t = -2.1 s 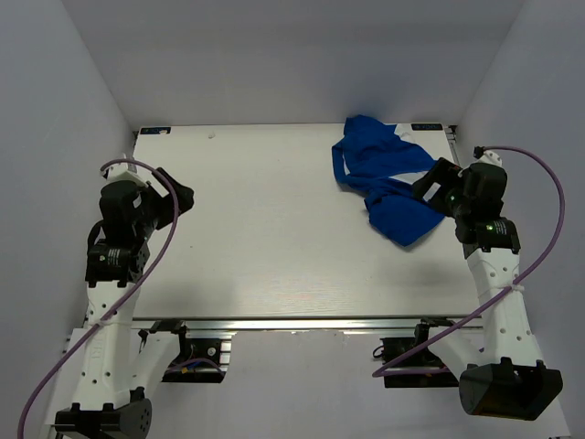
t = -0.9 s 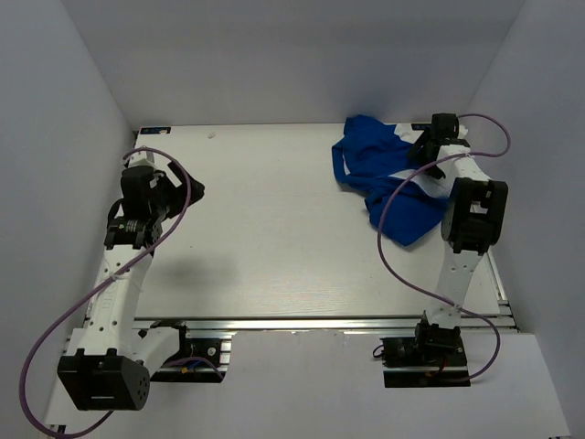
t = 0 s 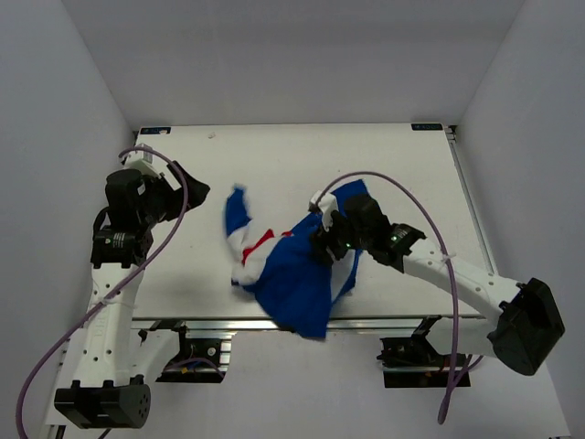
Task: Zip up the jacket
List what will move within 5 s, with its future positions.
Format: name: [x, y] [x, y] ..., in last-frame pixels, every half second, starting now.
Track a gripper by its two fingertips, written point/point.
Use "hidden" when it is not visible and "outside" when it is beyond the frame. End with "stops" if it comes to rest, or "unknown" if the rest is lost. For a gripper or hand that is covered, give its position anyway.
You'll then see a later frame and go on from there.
blue, white and red jacket: [297, 261] [282, 272] [282, 273] [283, 272] [305, 215] [315, 206] [310, 223] [313, 199] stops
robot's left gripper: [181, 199]/[208, 186] [222, 243]/[244, 234] [251, 261]/[274, 256] [268, 254]/[268, 254] [259, 186]/[259, 186] [238, 166]/[238, 166] [259, 148]/[261, 148] [235, 171]/[259, 163] [279, 211]/[302, 208] [270, 244]/[293, 238] [258, 238]/[283, 233]
robot's right gripper: [310, 255]/[322, 237] [313, 226]/[336, 207] [309, 217]/[334, 207] [316, 222]/[316, 222] [348, 160]/[348, 160] [394, 146]/[394, 146] [354, 123]/[354, 123] [327, 170]/[352, 168] [381, 216]/[405, 228] [378, 248]/[386, 253] [362, 210]/[362, 210]

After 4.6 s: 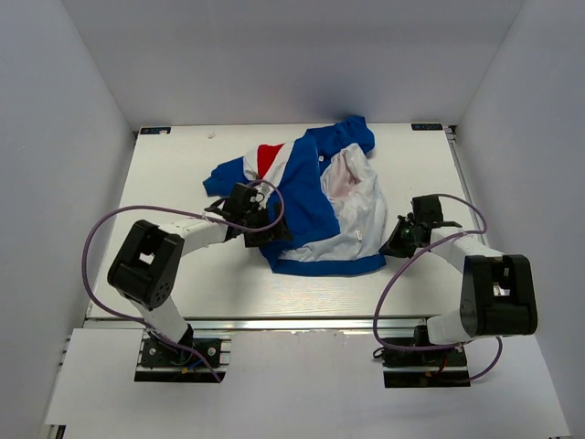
robot's left gripper: [267, 244]/[291, 238] [254, 234]/[280, 228] [230, 236]/[258, 227] [252, 239]/[278, 232] [267, 240]/[290, 233] [268, 241]/[292, 234] [260, 239]/[285, 233] [233, 235]/[262, 228] [227, 241]/[256, 234] [236, 243]/[263, 236] [238, 243]/[266, 235]
robot's right gripper: [381, 250]/[382, 251] [343, 206]/[343, 206] [310, 249]/[331, 239] [323, 227]/[346, 223] [323, 237]/[325, 237] [365, 228]/[365, 228] [360, 221]/[360, 221] [287, 251]/[298, 245] [290, 243]/[307, 243] [293, 243]/[306, 246] [303, 241]/[303, 241]

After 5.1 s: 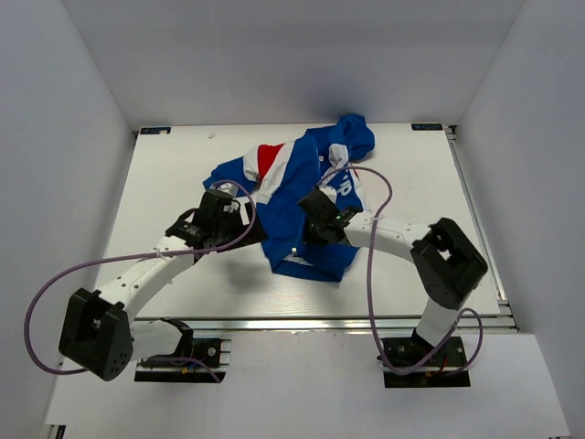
blue, white and red jacket: [307, 197] [312, 202] [317, 207] [319, 209] [317, 209] [306, 211] [300, 213] stops
robot's left gripper: [240, 243]/[267, 236] [256, 247]/[282, 242] [272, 251]/[298, 247] [278, 254]/[302, 251] [281, 250]/[281, 250] [238, 246]/[247, 244] [232, 242]/[261, 235] [235, 247]/[264, 241] [236, 249]/[264, 244] [233, 248]/[261, 242] [244, 248]/[271, 243]
robot's right gripper: [307, 240]/[307, 240] [328, 262]/[330, 261] [327, 284]/[342, 280] [339, 281]/[339, 281] [356, 282]/[356, 282] [361, 286]/[361, 286] [319, 282]/[319, 282] [300, 286]/[310, 280] [288, 289]/[309, 278] [303, 290]/[312, 286] [324, 277]/[324, 277]

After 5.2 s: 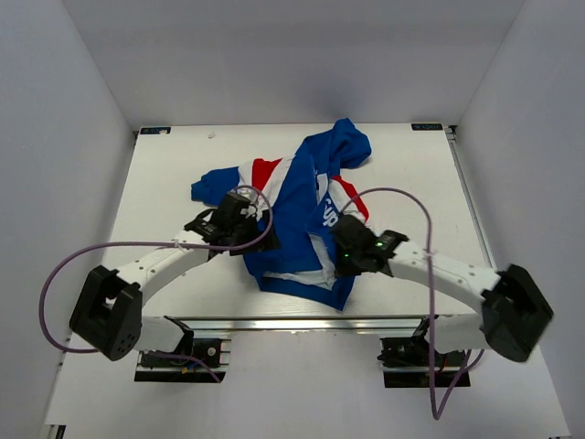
robot's left gripper: [253, 250]/[280, 245] [300, 244]/[327, 245] [307, 257]/[332, 258] [314, 255]/[323, 255] [316, 252]/[318, 252] [317, 238]/[318, 238] [306, 233]/[308, 233] [307, 227]/[308, 227] stops
robot's right gripper: [338, 272]/[338, 272] [362, 266]/[363, 266] [365, 269]/[365, 269] [364, 270]/[364, 270] [361, 270]/[361, 270] [342, 260]/[342, 260] [323, 246]/[323, 246] [318, 244]/[318, 244] stops

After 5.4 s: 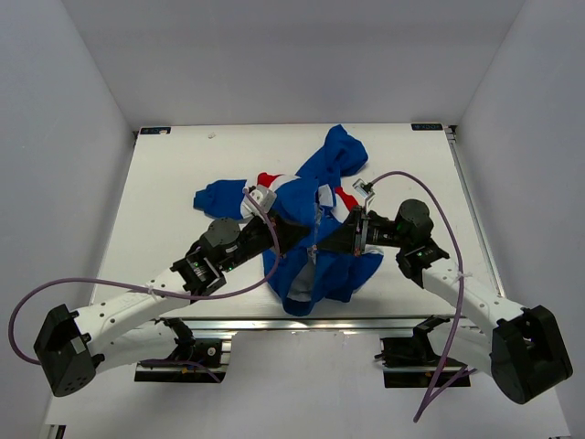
robot's left gripper: [308, 227]/[309, 228] [309, 230]/[310, 231] [308, 230]/[309, 231] [305, 231]/[315, 238] [305, 238]/[315, 245] [309, 244]/[310, 245] [311, 246]/[312, 247] [313, 248]/[314, 248] [315, 248]/[316, 249] [318, 250]/[319, 251] [320, 252]/[320, 253]

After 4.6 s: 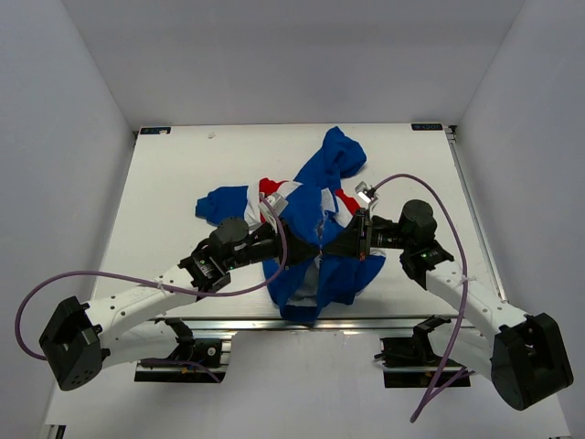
robot's left gripper: [318, 250]/[319, 251] [320, 252]/[320, 253] [321, 251]/[322, 252] [316, 260]/[319, 262] [315, 262]/[319, 265] [315, 262]/[318, 265] [317, 266]/[317, 266] [321, 275]/[321, 275] [319, 280]/[319, 280] [317, 298]/[317, 298] [314, 307]/[314, 307]
robot's right gripper: [322, 249]/[322, 249] [324, 250]/[324, 249] [325, 248]/[325, 248] [325, 249]/[325, 248] [323, 250]/[323, 250] [323, 254]/[323, 254] [324, 259]/[324, 258] [323, 264]/[323, 264] [322, 264]/[322, 264] [318, 261]/[325, 251] [333, 277]/[345, 268]

